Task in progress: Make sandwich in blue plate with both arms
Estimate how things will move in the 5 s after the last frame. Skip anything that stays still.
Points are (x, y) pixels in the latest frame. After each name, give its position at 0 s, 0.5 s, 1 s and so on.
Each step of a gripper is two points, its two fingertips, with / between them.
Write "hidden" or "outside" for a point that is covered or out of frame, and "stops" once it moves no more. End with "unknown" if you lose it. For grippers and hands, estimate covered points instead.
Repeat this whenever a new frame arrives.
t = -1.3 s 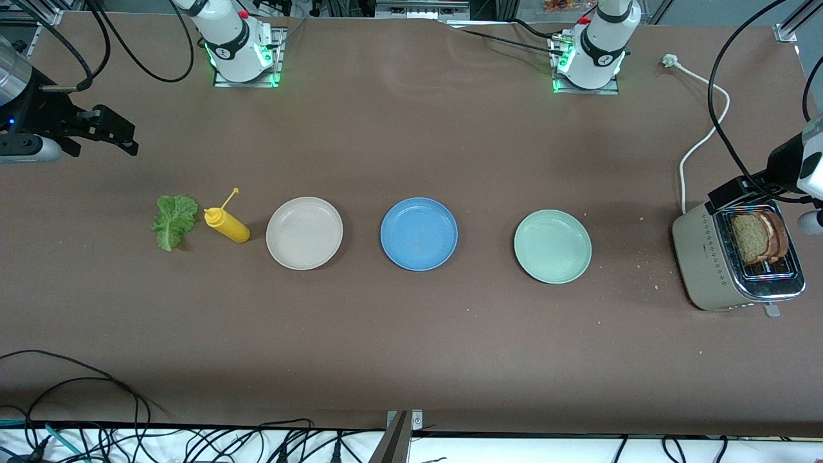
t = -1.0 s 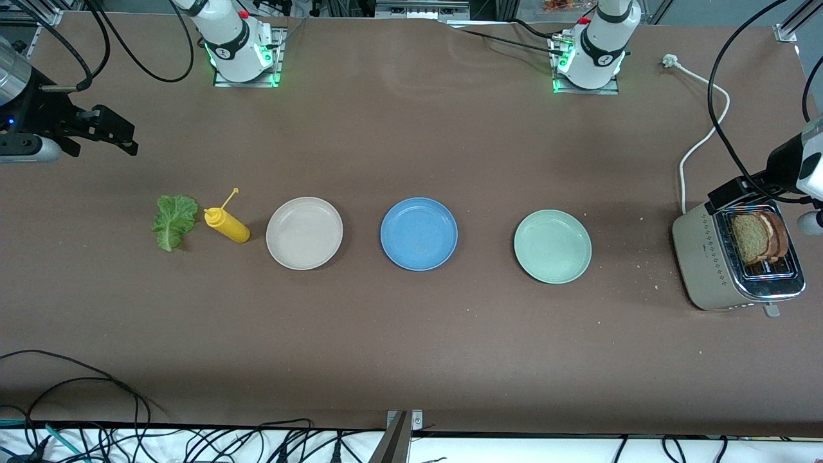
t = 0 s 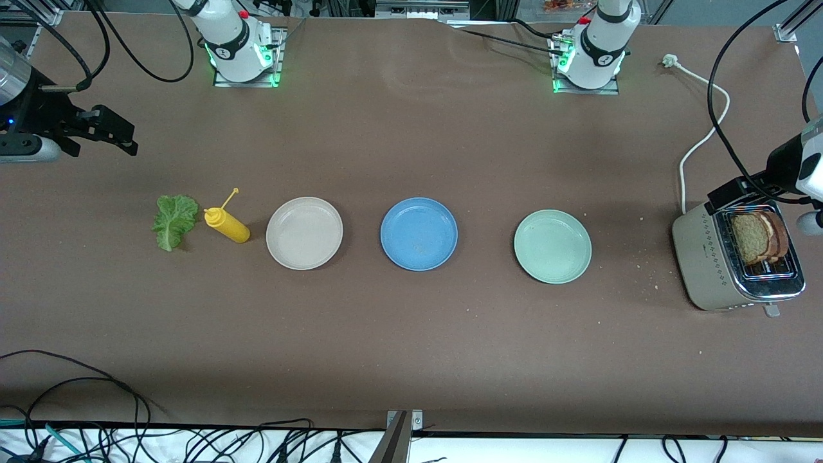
robot's left gripper: (707, 209)/(756, 197) (725, 213)/(772, 202) (752, 227)/(796, 217) (747, 240)/(790, 231) (747, 244)/(785, 236) (740, 244)/(776, 237) (737, 244)/(773, 238) (741, 243)/(778, 237) (740, 242)/(776, 237) (749, 240)/(756, 239) (758, 233)/(765, 232)

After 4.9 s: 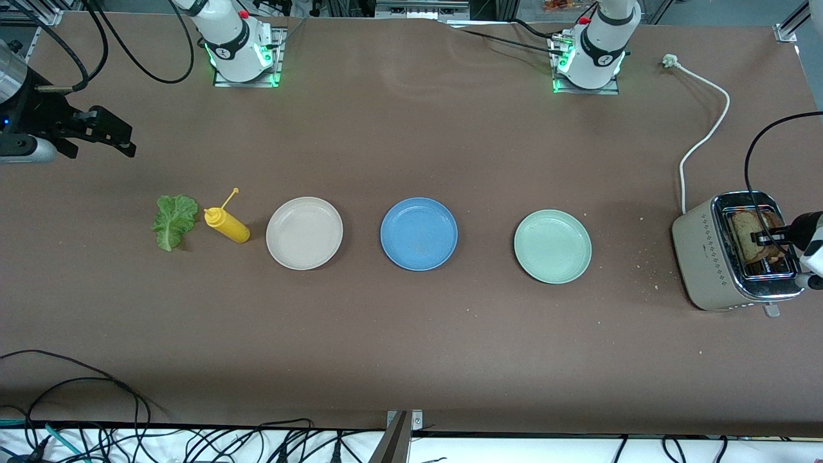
slice of brown bread: (750, 237) (762, 220) (678, 217) (575, 226) (490, 257) (444, 260) (428, 250) (412, 240) stops
robot's left gripper: (754, 236)/(761, 235) (780, 214)/(785, 213) (708, 215)/(712, 214) (584, 221)/(588, 219) (500, 252)/(503, 250) (440, 249)/(443, 247) (418, 236)/(421, 234) (411, 231)/(414, 229) (409, 230)/(413, 229) (410, 230)/(413, 229) (407, 234)/(419, 228)

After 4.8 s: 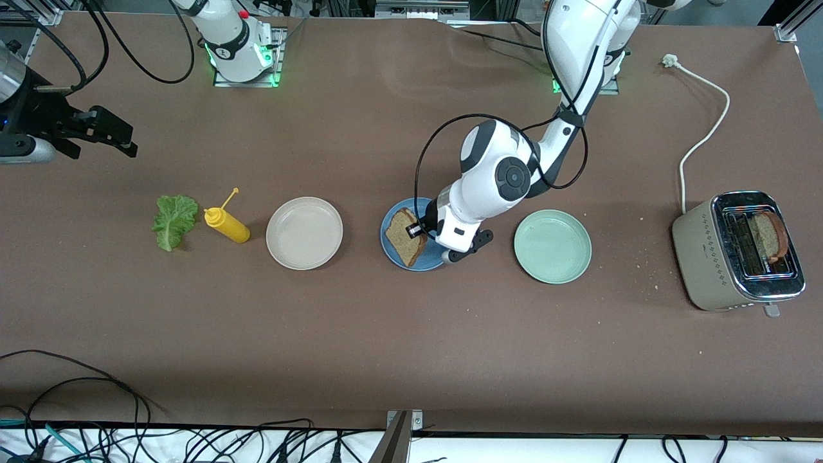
green lettuce leaf: (174, 220) (174, 220) (174, 220) (174, 220) (174, 220) (174, 220) (174, 220) (174, 220) (172, 217) (168, 217) (144, 205)
robot's left gripper: (409, 231)/(414, 229) (408, 237)/(432, 224) (430, 236)/(460, 223) (485, 247)/(516, 230) (602, 257)/(637, 234) (673, 238)/(713, 217) (703, 231)/(747, 216) (703, 223)/(747, 209) stops
robot's right gripper: (80, 154)/(133, 152) (80, 154)/(133, 152) (80, 154)/(133, 152) (81, 154)/(133, 152) (76, 156)/(127, 157) (63, 171)/(112, 174) (99, 203)/(140, 207) (134, 222)/(170, 225) (147, 225)/(175, 229) (157, 229)/(162, 230) (133, 218)/(136, 219)

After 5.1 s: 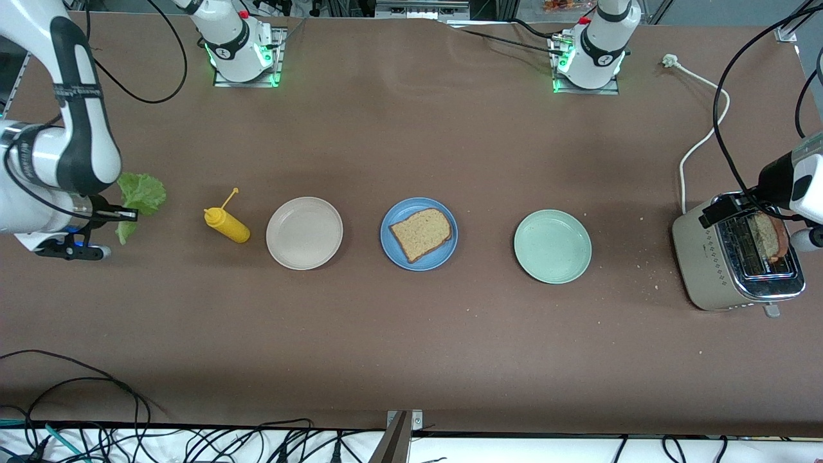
green lettuce leaf: (138, 202) (147, 175) (251, 182) (365, 207) (415, 226) stops
robot's left gripper: (702, 222)/(747, 208) (703, 222)/(748, 208) (707, 222)/(751, 208) (721, 221)/(767, 209) stops
robot's right gripper: (128, 213)/(132, 214) (138, 189)/(142, 190) (232, 190)/(236, 191) (358, 219)/(361, 221) (402, 233)/(404, 235) (402, 228)/(412, 239) (385, 230)/(407, 254) (322, 230)/(355, 252) (221, 216)/(265, 222) (131, 208)/(170, 196) (119, 203)/(138, 176)

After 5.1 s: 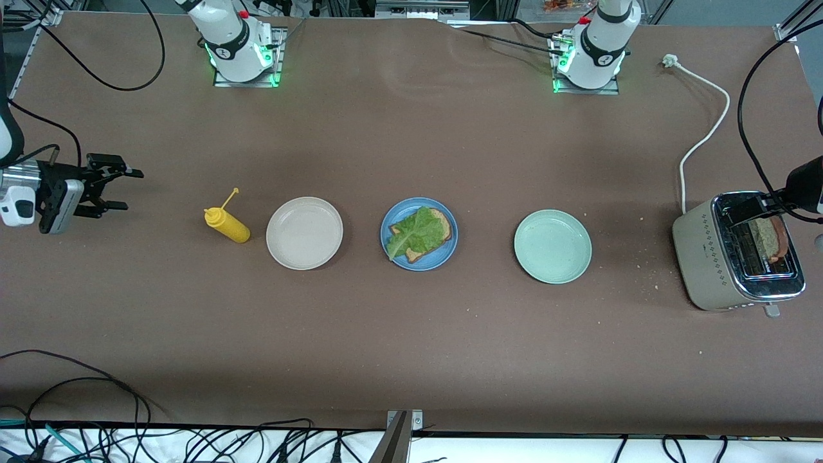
yellow mustard bottle: (226, 224) (226, 224) (226, 224) (226, 224) (226, 225) (226, 226) (248, 227) (278, 227) (304, 223) (316, 210) (315, 211)
robot's left gripper: (725, 221)/(770, 211) (724, 221)/(770, 211) (724, 221)/(769, 211) (724, 221)/(769, 211) (723, 221)/(769, 211) (723, 221)/(769, 211) (723, 221)/(769, 211) (723, 222)/(768, 211) (724, 222)/(769, 211) (764, 216)/(810, 208) (779, 228)/outside
robot's right gripper: (125, 204)/(141, 175) (166, 229)/(173, 195) (195, 239)/(199, 205) (219, 243)/(222, 210) (234, 243)/(236, 211) (242, 234)/(243, 221) (235, 232)/(235, 224) (263, 237)/(264, 233) (307, 228)/(309, 224) (317, 220)/(318, 216) (311, 223)/(311, 219)

